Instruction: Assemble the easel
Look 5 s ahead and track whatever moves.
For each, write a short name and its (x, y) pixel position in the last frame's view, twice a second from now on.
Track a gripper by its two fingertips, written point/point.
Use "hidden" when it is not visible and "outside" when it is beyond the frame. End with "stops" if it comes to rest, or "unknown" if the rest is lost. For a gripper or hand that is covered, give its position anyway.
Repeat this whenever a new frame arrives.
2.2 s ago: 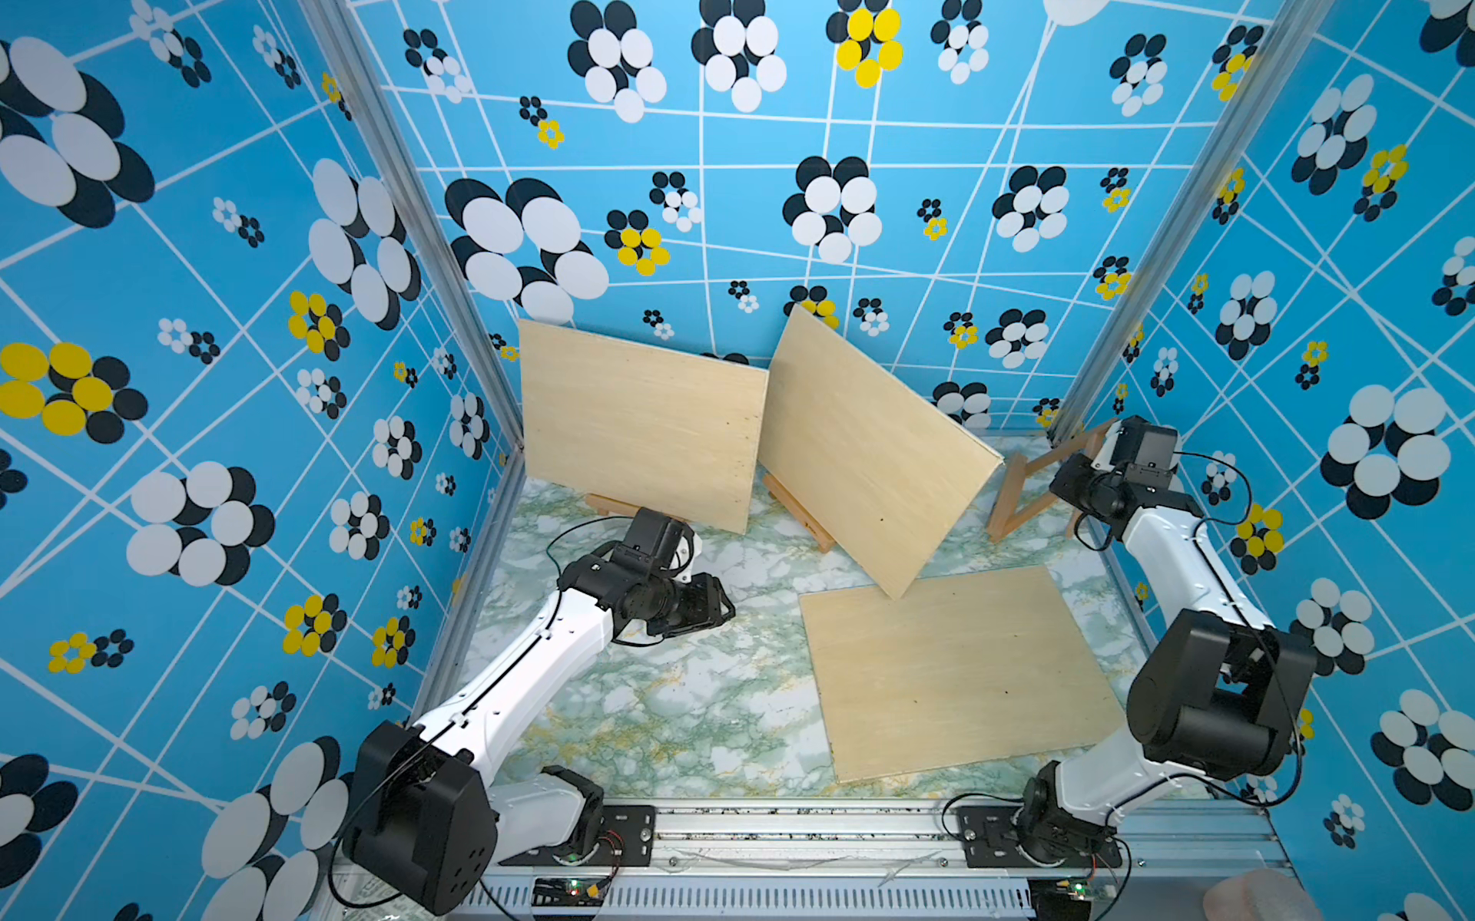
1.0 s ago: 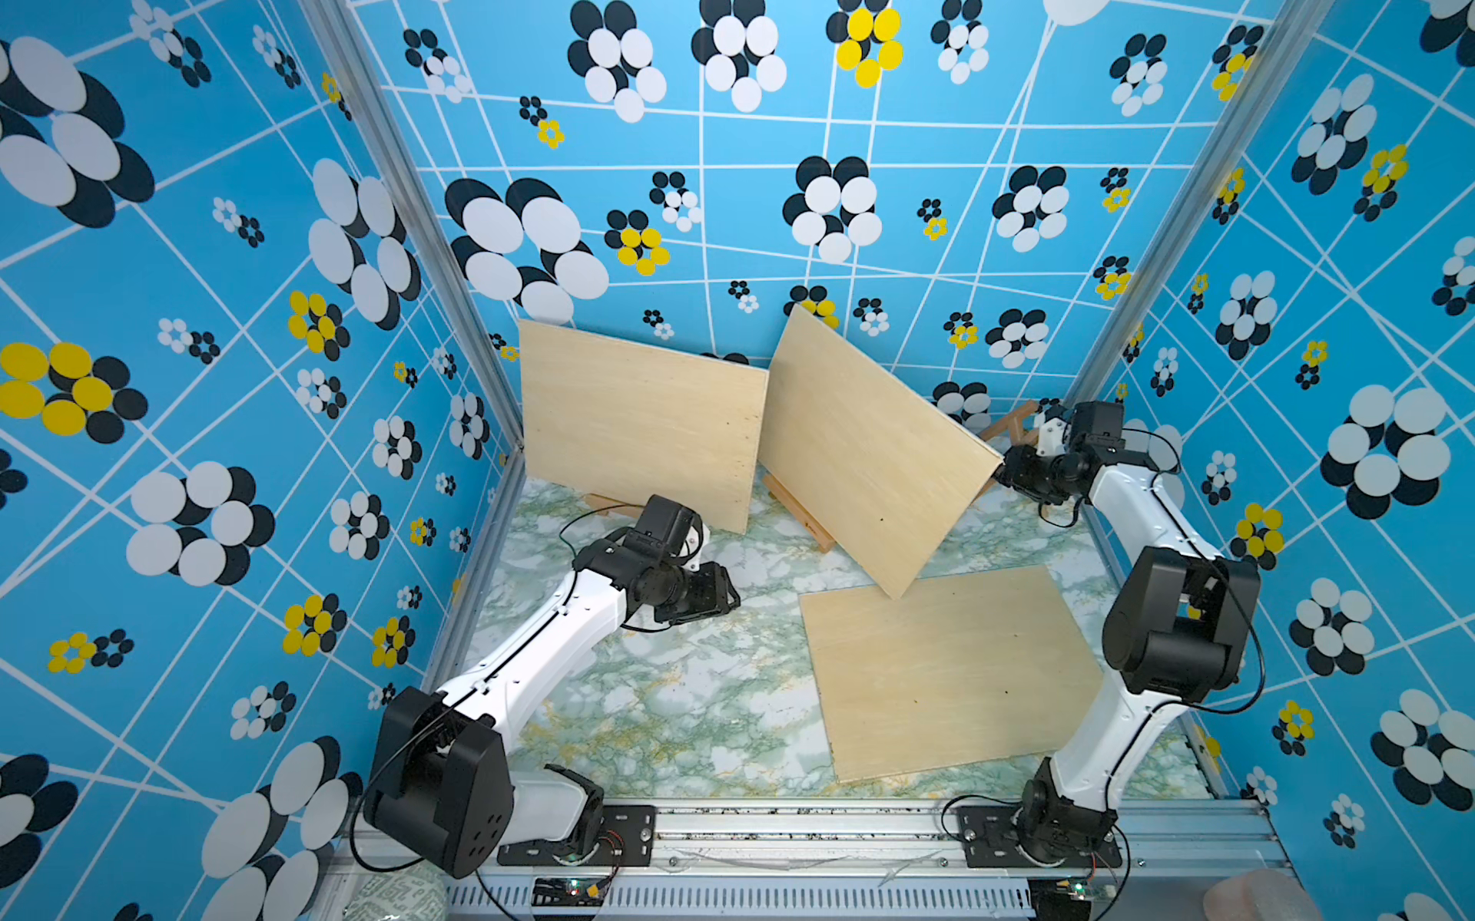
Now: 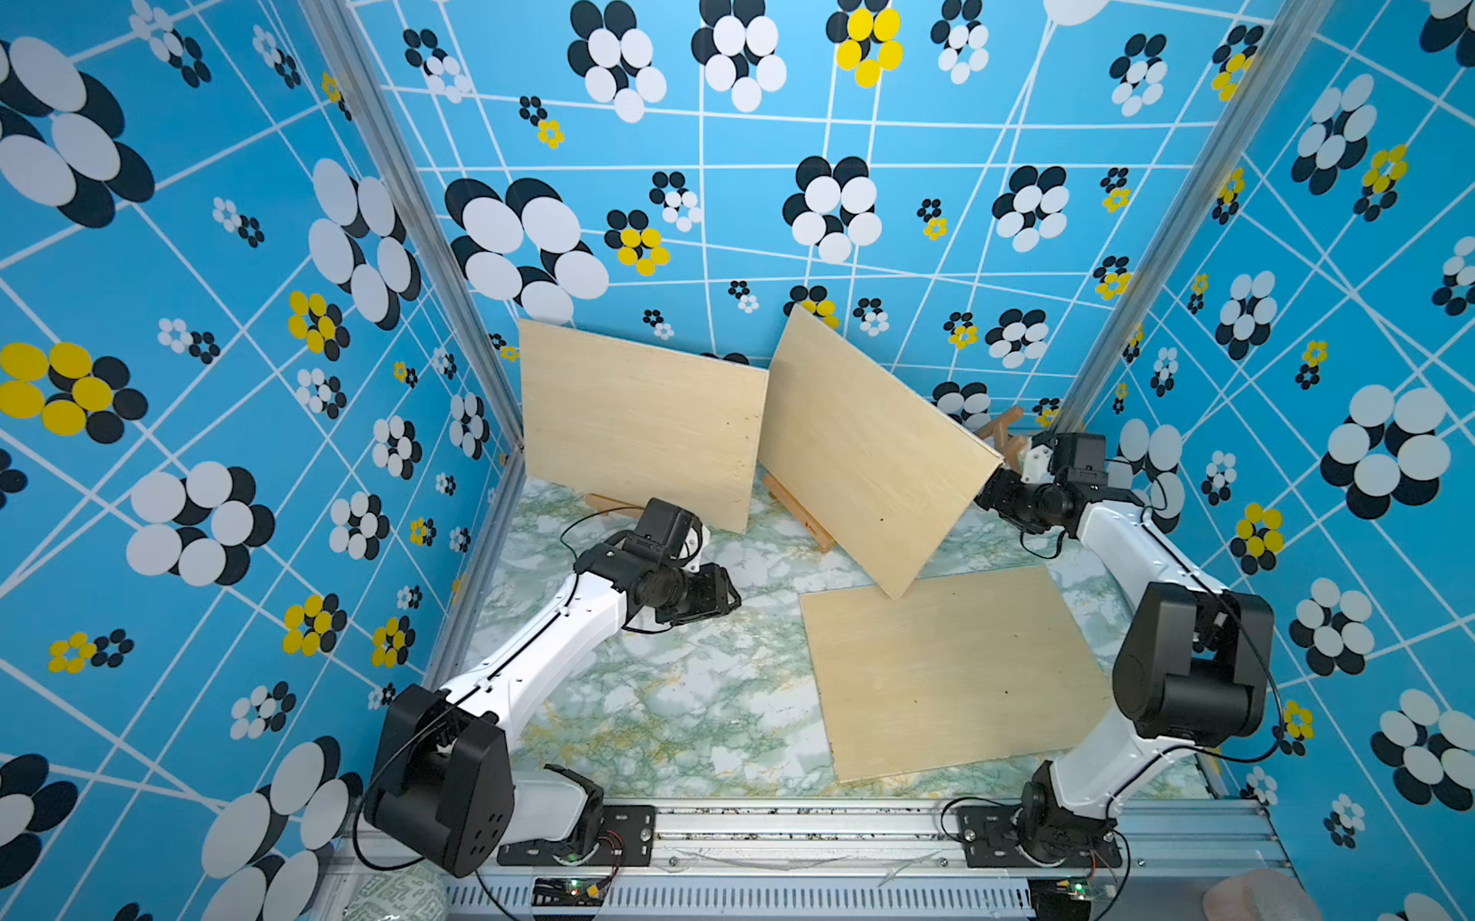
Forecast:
robot's left gripper: (715, 603)/(741, 598) (716, 604)/(741, 599) (711, 604)/(736, 597) (709, 603)/(734, 596) (709, 604)/(734, 598) (758, 633)/(792, 632) (783, 653)/(819, 651) (789, 666)/(829, 663) (799, 658)/(840, 655) (793, 652)/(833, 649) (778, 652)/(818, 648)
robot's right gripper: (970, 490)/(997, 505) (1029, 531)/(1038, 540) (1021, 536)/(1022, 538) (1025, 506)/(1026, 508) (1027, 498)/(1028, 501) (1042, 534)/(1069, 578) (1050, 606)/(1088, 652) (1052, 610)/(1093, 655) (1031, 618)/(1072, 662) (1001, 591)/(1032, 637) (978, 505)/(1004, 533)

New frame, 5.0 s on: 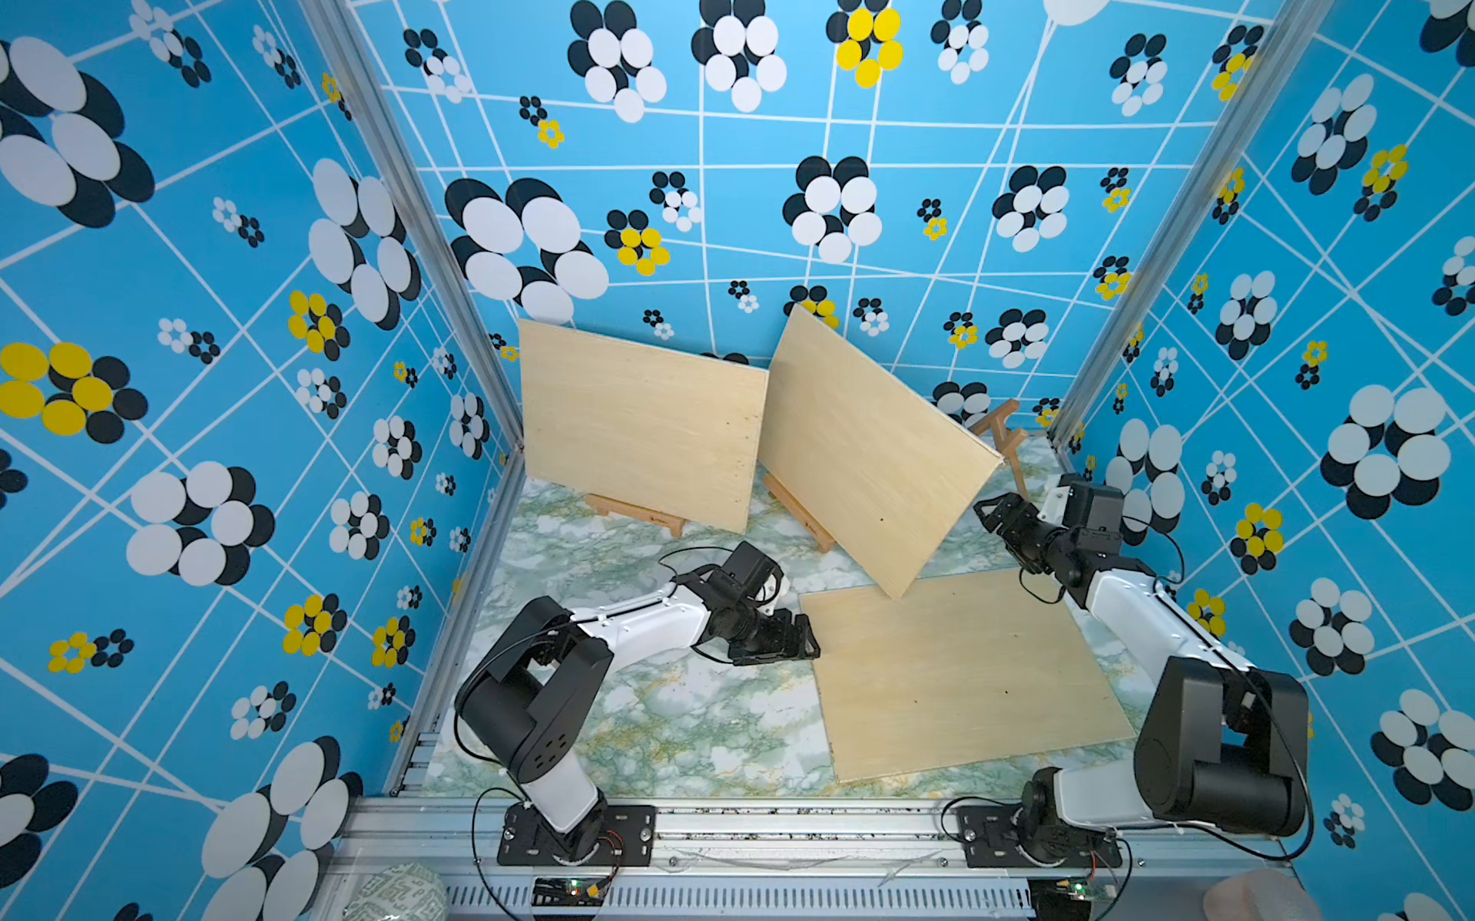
robot's left gripper: (778, 652)/(818, 648) (782, 635)/(820, 631) (775, 633)/(813, 628) (767, 636)/(805, 630) (763, 637)/(801, 631) (764, 625)/(801, 620) stops
robot's right gripper: (978, 506)/(1004, 533) (973, 490)/(998, 515) (964, 476)/(982, 494) (967, 472)/(975, 478) (977, 481)/(986, 485) (981, 489)/(991, 492) (1001, 482)/(1008, 487) (1008, 474)/(1016, 479) (963, 475)/(972, 477) (960, 497)/(973, 499) (980, 522)/(1004, 537)

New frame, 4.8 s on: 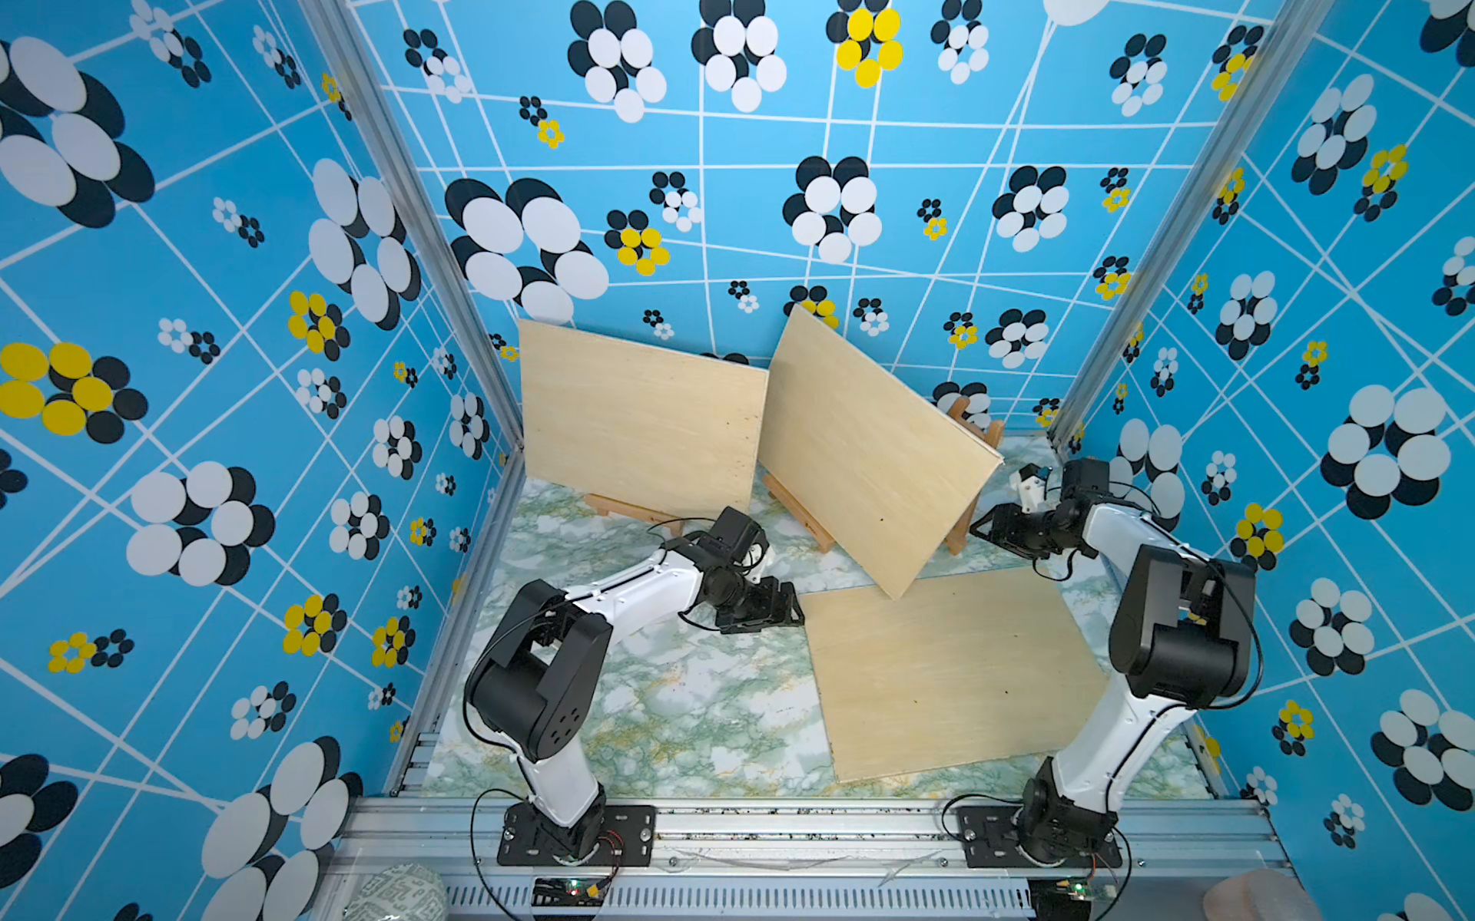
small wooden easel frame: (959, 472) (959, 472) (959, 472) (963, 471) (968, 470) (968, 470) (968, 470) (968, 470) (968, 470) (972, 472) (994, 480)
robot's right gripper: (971, 529)/(992, 538) (987, 534)/(997, 545) (978, 514)/(978, 514) (956, 493)/(956, 494) (978, 470)/(978, 471) (991, 493)/(997, 514) (988, 539)/(1009, 571) (976, 517)/(1001, 546) (960, 510)/(992, 536) (965, 512)/(1013, 534) (997, 525)/(1047, 550)

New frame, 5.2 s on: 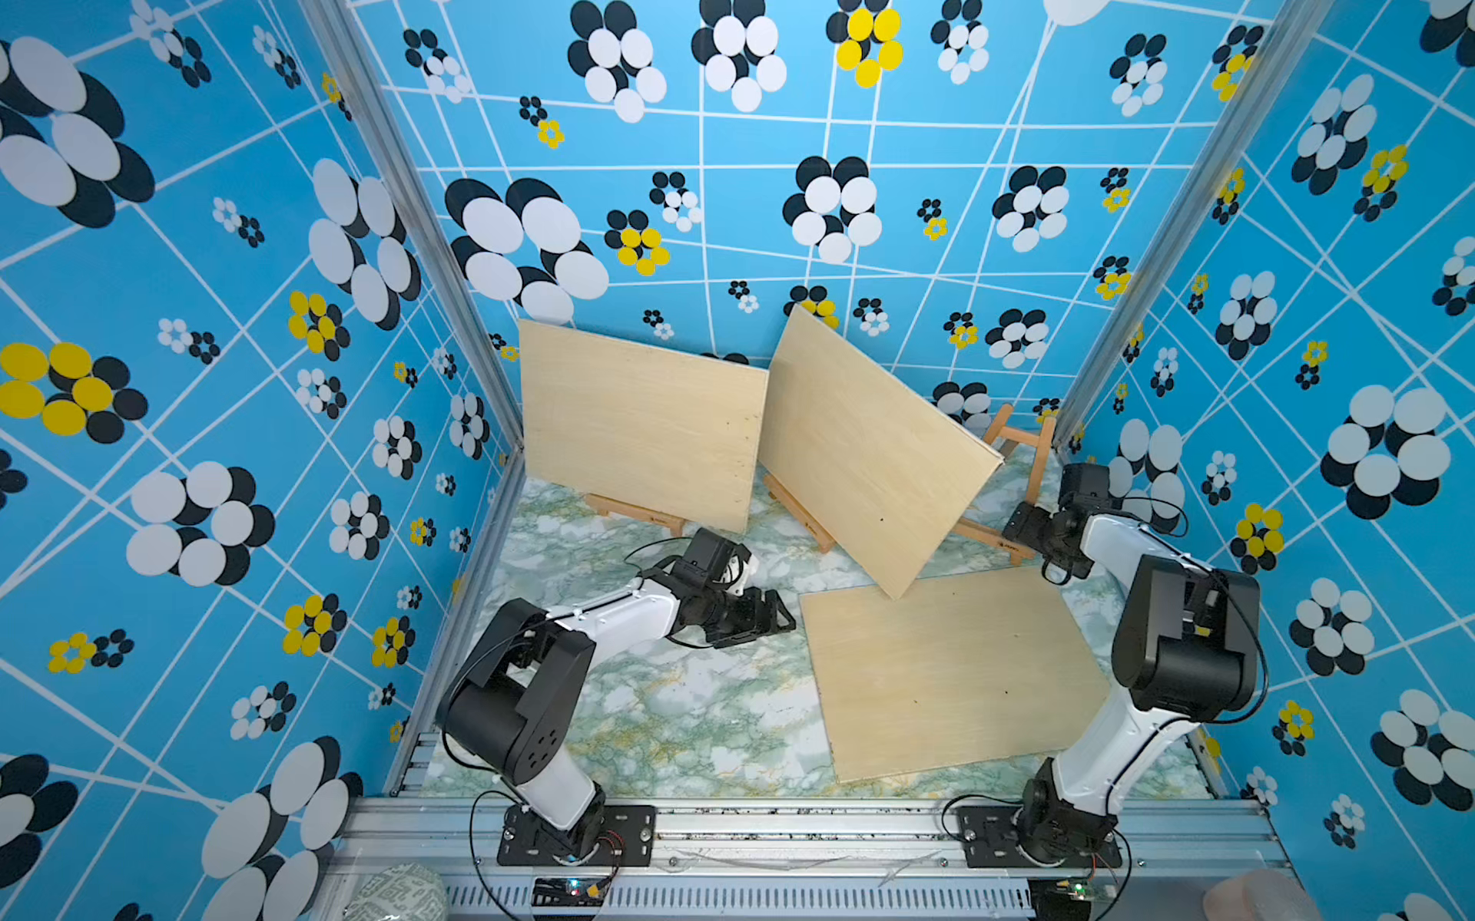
light plywood board: (954, 670) (954, 670) (954, 670) (945, 675) (938, 679) (938, 679) (938, 679) (928, 676) (894, 675) (853, 684) (813, 692)
robot's left gripper: (759, 630)/(793, 621) (775, 640)/(811, 634) (784, 656)/(821, 652) (796, 651)/(833, 647) (769, 653)/(807, 648) (769, 645)/(808, 639) (776, 647)/(818, 639) (779, 644)/(820, 636) (757, 644)/(800, 635) (706, 650)/(751, 638) (672, 647)/(719, 636)
robot's right gripper: (1012, 529)/(1062, 556) (1057, 533)/(1099, 576) (1071, 609)/(1103, 661) (1055, 629)/(1088, 683) (1000, 632)/(1027, 686) (1051, 630)/(1089, 683) (1052, 628)/(1095, 677) (1024, 616)/(1063, 662) (993, 612)/(1031, 654) (950, 629)/(984, 671) (914, 650)/(950, 688)

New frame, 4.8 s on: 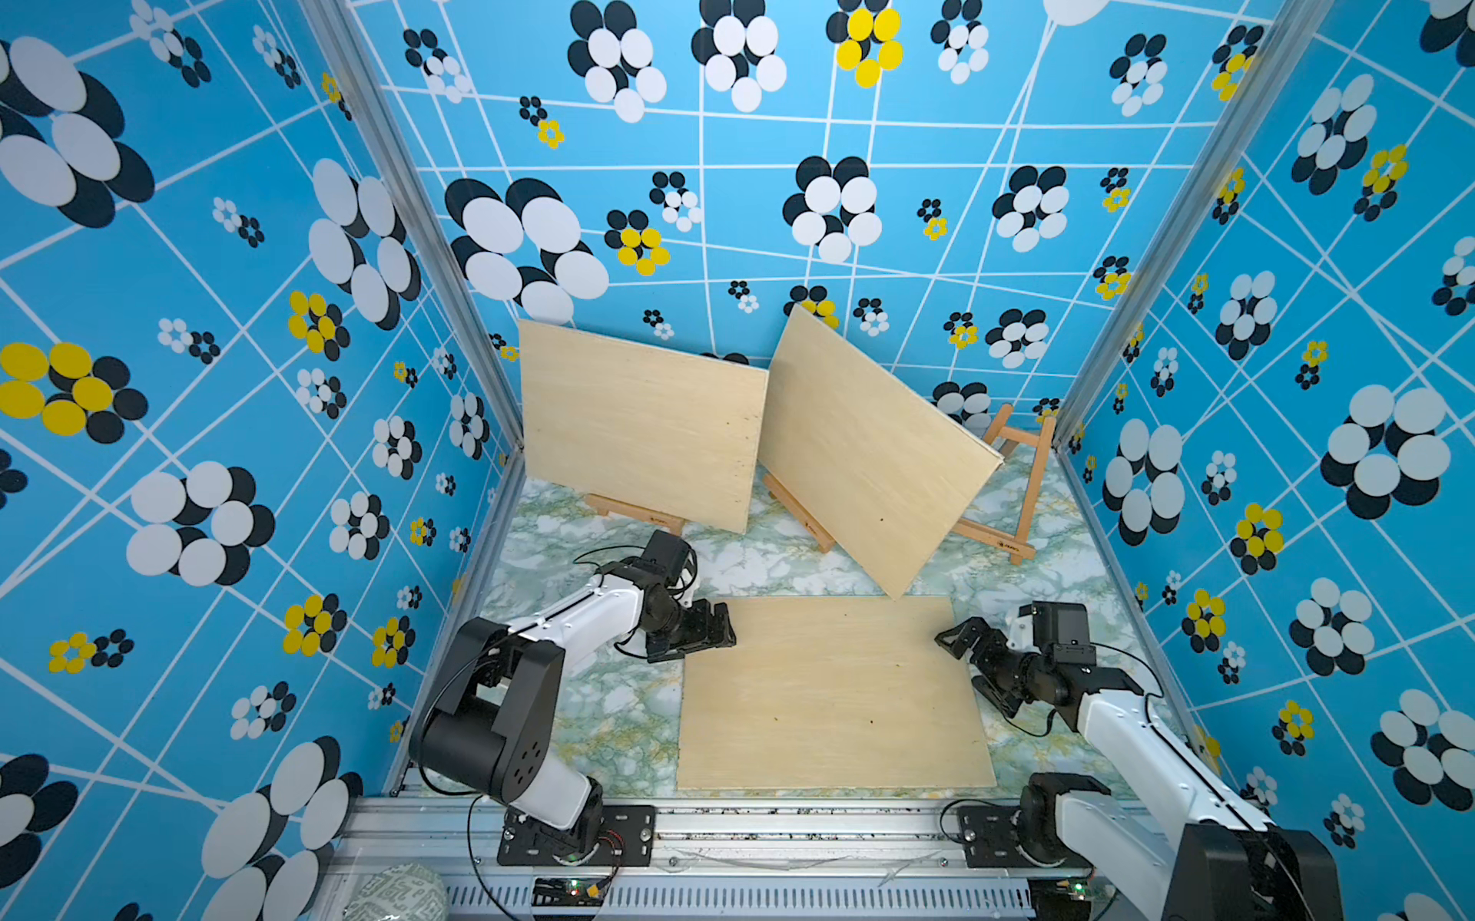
light plywood board: (832, 691) (784, 694) (756, 695) (756, 695) (756, 695) (756, 695) (757, 698) (758, 700) (753, 694) (748, 682) (744, 668)
robot's left gripper: (692, 647)/(737, 635) (666, 635)/(710, 621) (613, 641)/(662, 623) (604, 643)/(651, 625) (620, 647)/(663, 632) (621, 647)/(663, 631) (627, 641)/(667, 624) (633, 629)/(670, 611) (630, 624)/(666, 606) (623, 620)/(658, 601) (619, 618)/(653, 598)
robot's right gripper: (936, 641)/(970, 683) (871, 662)/(911, 695) (857, 661)/(901, 687) (854, 656)/(900, 674) (852, 649)/(894, 665) (855, 648)/(892, 665) (862, 658)/(896, 677) (869, 662)/(902, 686) (873, 652)/(901, 679) (875, 633)/(894, 661) (875, 610)/(884, 635)

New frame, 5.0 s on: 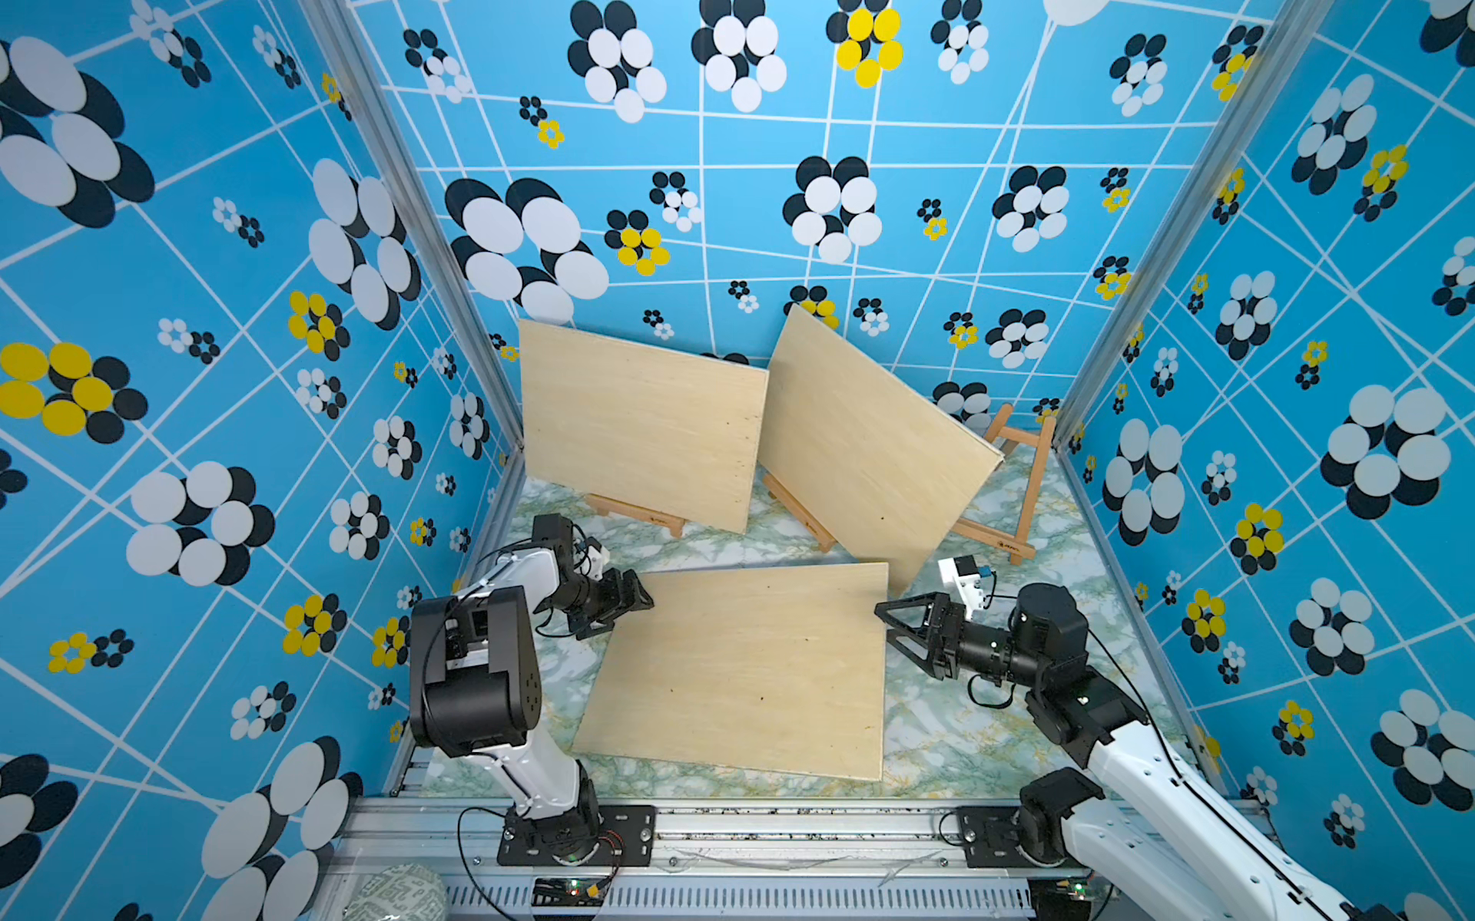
light plywood board: (744, 668) (758, 665) (765, 672) (770, 659) (786, 645) (786, 643) (784, 639) (769, 621) (761, 608) (757, 596) (752, 578)
robot's left gripper: (619, 618)/(653, 598) (632, 627)/(663, 605) (633, 628)/(663, 605) (639, 630)/(669, 606) (649, 624)/(678, 600) (640, 610)/(668, 581) (640, 587)/(663, 567) (613, 549)/(643, 539) (609, 545)/(641, 538) (602, 541)/(635, 531) (615, 540)/(644, 539)
robot's right gripper: (875, 610)/(884, 635) (871, 605)/(877, 624) (861, 626)/(874, 638) (860, 615)/(863, 617) (866, 594)/(869, 596) (868, 589)/(871, 589) (883, 612)/(886, 610) (872, 615)/(874, 610) (874, 620)/(876, 615) (867, 623)/(870, 617) (858, 615)/(861, 610)

